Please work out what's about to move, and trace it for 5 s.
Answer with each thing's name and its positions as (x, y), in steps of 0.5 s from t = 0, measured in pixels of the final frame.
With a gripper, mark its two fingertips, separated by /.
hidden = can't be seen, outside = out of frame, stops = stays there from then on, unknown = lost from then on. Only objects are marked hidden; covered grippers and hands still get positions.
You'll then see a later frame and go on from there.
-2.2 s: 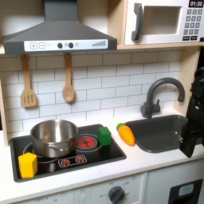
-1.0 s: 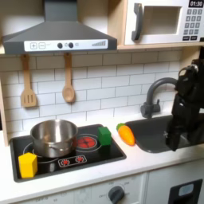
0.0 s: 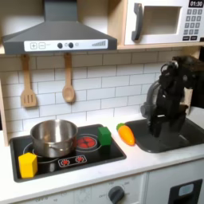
orange toy carrot: (126, 135) (126, 135) (126, 135) (126, 135) (126, 135) (126, 135) (126, 135) (128, 135) (128, 129) (126, 121) (119, 113)
gripper: (156, 134)/(172, 129) (150, 126)/(164, 122) (142, 123)/(156, 120) (134, 123)/(148, 120) (123, 121)/(137, 117) (121, 128)/(134, 125) (121, 137)/(134, 134) (123, 138)/(133, 136) (124, 133)/(134, 131) (121, 125)/(132, 122) (113, 117)/(123, 114)

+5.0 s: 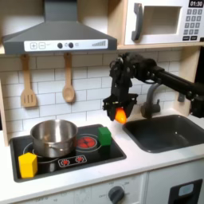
orange toy carrot: (119, 113) (110, 112) (99, 113) (93, 113) (91, 118) (92, 126) (91, 134) (91, 139) (91, 141) (91, 140) (93, 140)
green block: (104, 136) (104, 136) (104, 136) (104, 136) (104, 136) (105, 136) (107, 136) (107, 137) (107, 137) (108, 137) (109, 136)
gripper: (113, 117)/(123, 114) (103, 115)/(113, 113) (93, 117)/(103, 114) (86, 117)/(96, 114) (84, 118)/(94, 115) (87, 130)/(96, 127) (86, 137)/(95, 134) (84, 143)/(96, 139) (84, 144)/(99, 140) (87, 138)/(102, 135) (92, 135)/(102, 133)

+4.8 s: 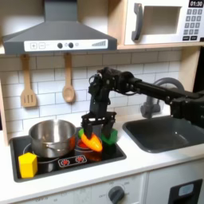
orange toy carrot: (91, 140) (95, 139) (97, 139) (97, 138) (96, 138) (93, 138) stops
green block: (109, 136) (110, 136) (110, 136) (110, 136) (110, 136) (112, 135) (113, 134) (114, 134) (117, 134) stops
gripper: (90, 136)/(104, 133) (96, 133)/(99, 132) (99, 131)/(99, 131) (103, 133)/(103, 133) (106, 133)/(106, 133) (109, 131)/(109, 131) (108, 132)/(108, 132) (106, 134)/(106, 134) (107, 133)/(107, 133) (105, 132)/(105, 132) (108, 135)/(108, 135)

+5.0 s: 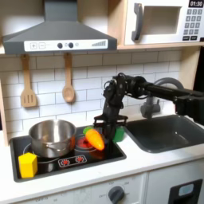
green block: (117, 133) (120, 133) (120, 133) stops
gripper: (108, 135)/(108, 135) (111, 136)/(111, 136) (112, 138)/(112, 138) (111, 137)/(111, 137) (112, 132)/(112, 132) (113, 131)/(113, 131) (115, 130)/(115, 130) (114, 129)/(114, 129) (120, 120)/(120, 120) (122, 119)/(130, 117) (120, 123)/(134, 120)

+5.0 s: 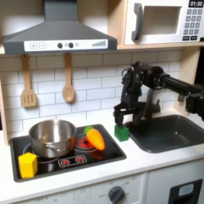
green block: (122, 133) (122, 133) (123, 132) (124, 132) (127, 131) (131, 128) (133, 123) (133, 118) (133, 113) (123, 112) (113, 111)
gripper: (120, 123)/(134, 120) (118, 127)/(131, 124) (117, 131)/(130, 128) (121, 131)/(128, 129) (123, 132)/(130, 131) (127, 125)/(134, 124) (131, 121)/(138, 119) (134, 115)/(142, 113) (129, 110)/(136, 109) (120, 108)/(127, 108) (108, 107)/(115, 106)

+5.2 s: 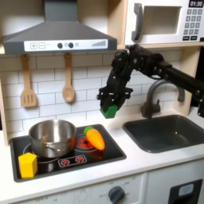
green block: (109, 110) (102, 111) (94, 111) (92, 113) (94, 117) (106, 117) (116, 120) (126, 123) (125, 123) (118, 124) (114, 124)
gripper: (105, 108)/(113, 107) (97, 108)/(104, 107) (90, 108)/(97, 107) (86, 109)/(93, 108) (91, 113)/(97, 113) (103, 115)/(110, 114) (116, 117)/(124, 116) (123, 120)/(130, 119) (122, 123)/(129, 121) (114, 122)/(121, 121) (108, 122)/(116, 121)

